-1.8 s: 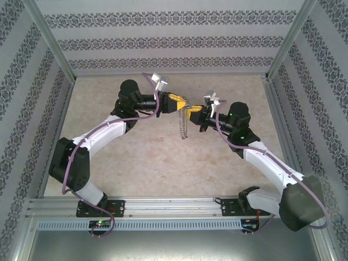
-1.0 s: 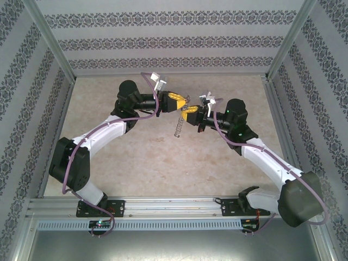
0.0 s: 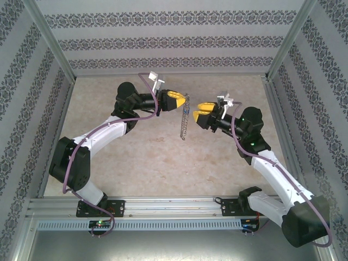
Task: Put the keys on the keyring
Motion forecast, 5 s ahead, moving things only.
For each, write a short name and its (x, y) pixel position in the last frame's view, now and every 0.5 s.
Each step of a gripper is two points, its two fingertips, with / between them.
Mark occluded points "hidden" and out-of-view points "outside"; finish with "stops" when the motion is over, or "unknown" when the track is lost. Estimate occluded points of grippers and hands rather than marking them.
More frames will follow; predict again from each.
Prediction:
small blue-headed key: (186, 111) (187, 111) (186, 111) (187, 111) (188, 111) (189, 111) (189, 112) (187, 116) (186, 119) stops
robot's left gripper: (185, 99)/(185, 100) (185, 100)/(185, 100) (185, 100)/(185, 100) (185, 100)/(185, 100) (184, 100)/(184, 100) (183, 97)/(183, 100) (175, 90)/(176, 95) (175, 98)/(175, 103) (182, 109)/(182, 113) (184, 111)/(184, 113) (184, 111)/(184, 112)
robot's right gripper: (193, 112)/(198, 107) (192, 100)/(195, 96) (187, 101)/(189, 97) (186, 101)/(187, 100) (186, 100)/(186, 99) (186, 101)/(186, 100) (189, 102)/(189, 102) (187, 107)/(187, 107) (185, 109)/(186, 109) stops

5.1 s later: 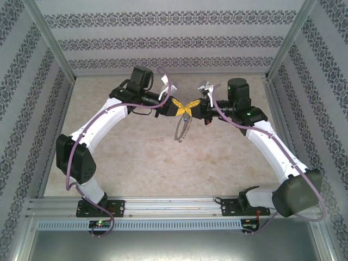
large metal keyring with small rings: (183, 123) (184, 121) (184, 120) (185, 121) (186, 121) (183, 117) (181, 113) (181, 113) (182, 115) (183, 117) (184, 118)
small blue-headed key: (185, 119) (185, 116) (185, 114) (187, 112) (189, 110) (188, 110) (186, 110) (186, 110) (187, 111) stops
robot's left gripper: (184, 111)/(184, 111) (185, 111)/(185, 111) (186, 105)/(186, 105) stops
robot's right gripper: (185, 109)/(185, 109) (191, 106)/(194, 101) (196, 116)/(202, 110) (187, 116)/(192, 108) (186, 113)/(189, 110) (184, 115)/(184, 115) (179, 117)/(179, 116) (180, 115)/(180, 114) (181, 115)/(183, 112) (191, 113)/(195, 107) (189, 104)/(192, 101)

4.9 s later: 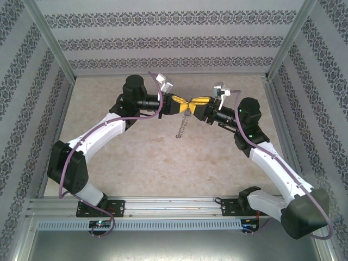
large metal keyring with small rings: (184, 118) (184, 119) (184, 120) (185, 120) (186, 120) (184, 125) (184, 125) (184, 128) (184, 127) (185, 126) (187, 125)
small blue-headed key: (188, 113) (187, 114) (187, 114) (187, 115) (188, 116) (185, 121) stops
robot's left gripper: (188, 106)/(188, 106) (188, 105)/(188, 105) (188, 104)/(188, 105) (186, 101)/(187, 105) (182, 97)/(182, 103) (183, 109)/(184, 114) (184, 111)/(185, 116) (185, 113)/(185, 114) (185, 112)/(185, 113) (186, 111)/(186, 111) (187, 110)/(187, 110)
robot's right gripper: (190, 105)/(192, 101) (189, 105)/(190, 102) (188, 104)/(189, 104) (191, 105)/(191, 105) (191, 107)/(191, 107) (187, 112)/(187, 112) (187, 112)/(187, 112) (186, 112)/(187, 112) (186, 112)/(187, 112) (187, 111)/(188, 109) (193, 104)/(199, 99)

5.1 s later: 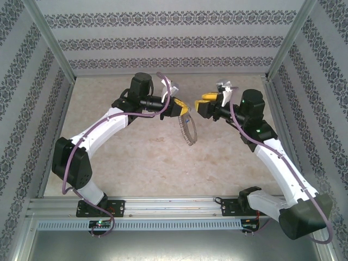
large metal keyring with small rings: (188, 125) (187, 121) (186, 117) (186, 116) (186, 113) (186, 112) (186, 113) (184, 113) (182, 111) (184, 111) (184, 113)
small blue-headed key: (187, 120) (186, 116) (187, 111) (187, 109) (187, 108) (187, 107) (187, 106) (186, 103) (185, 104) (186, 104) (188, 104)
robot's left gripper: (188, 110)/(188, 110) (187, 107)/(187, 107) (187, 103)/(187, 103) (187, 98)/(187, 99) (187, 95)/(187, 95) stops
robot's right gripper: (195, 102)/(202, 97) (205, 99)/(213, 96) (205, 105)/(213, 102) (199, 115)/(206, 110) (192, 118)/(198, 112) (188, 114)/(194, 108) (185, 110)/(191, 104) (186, 107)/(186, 106) (184, 107)/(184, 107) (186, 107)/(186, 107) (191, 106)/(191, 106)

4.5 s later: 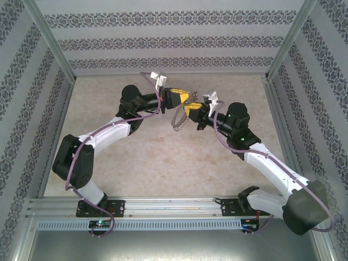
large metal keyring with small rings: (184, 111) (184, 113) (184, 115) (184, 117) (183, 116) (185, 115) (188, 118) stops
small blue-headed key: (186, 104) (188, 104) (191, 104) (193, 103) (190, 103) stops
robot's left gripper: (188, 95)/(188, 95) (188, 95)/(188, 95) (188, 98)/(188, 98) (187, 100)/(187, 100) stops
robot's right gripper: (186, 107)/(186, 107) (191, 106)/(191, 106) (193, 107)/(193, 107) (194, 107)/(194, 107) (190, 107)/(190, 106) (190, 106)/(190, 106) (191, 104)/(191, 104) (189, 105)/(189, 105) (191, 105)/(192, 104) (193, 105)/(193, 105) (188, 106)/(188, 106)

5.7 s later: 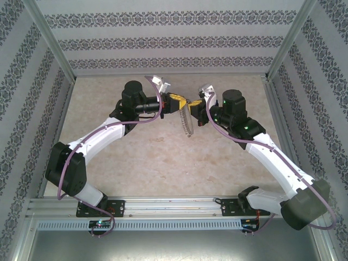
large metal keyring with small rings: (186, 117) (186, 117) (186, 117) (186, 115) (187, 115) (190, 113) (188, 112) (185, 111) (179, 109) (173, 108) (174, 116)
small blue-headed key: (189, 103) (193, 101) (193, 101) (193, 100) (192, 99) (194, 98) (195, 99) (193, 100) (190, 101) (186, 102) (189, 113)
robot's left gripper: (185, 102)/(185, 102) (186, 101)/(186, 102) (186, 101)/(186, 101) (186, 102)/(186, 102) (186, 102)/(186, 102) (183, 99)/(186, 104) (169, 94)/(175, 100) (154, 92)/(168, 100) (142, 91)/(158, 96) stops
robot's right gripper: (188, 106)/(189, 106) (194, 103)/(194, 103) (194, 104)/(194, 103) (192, 103)/(192, 103) (192, 102)/(193, 102) (195, 101)/(195, 101) (195, 102)/(196, 102) (194, 102)/(194, 102) (183, 86)/(183, 86) (184, 106)/(185, 106) (186, 125)/(187, 125)

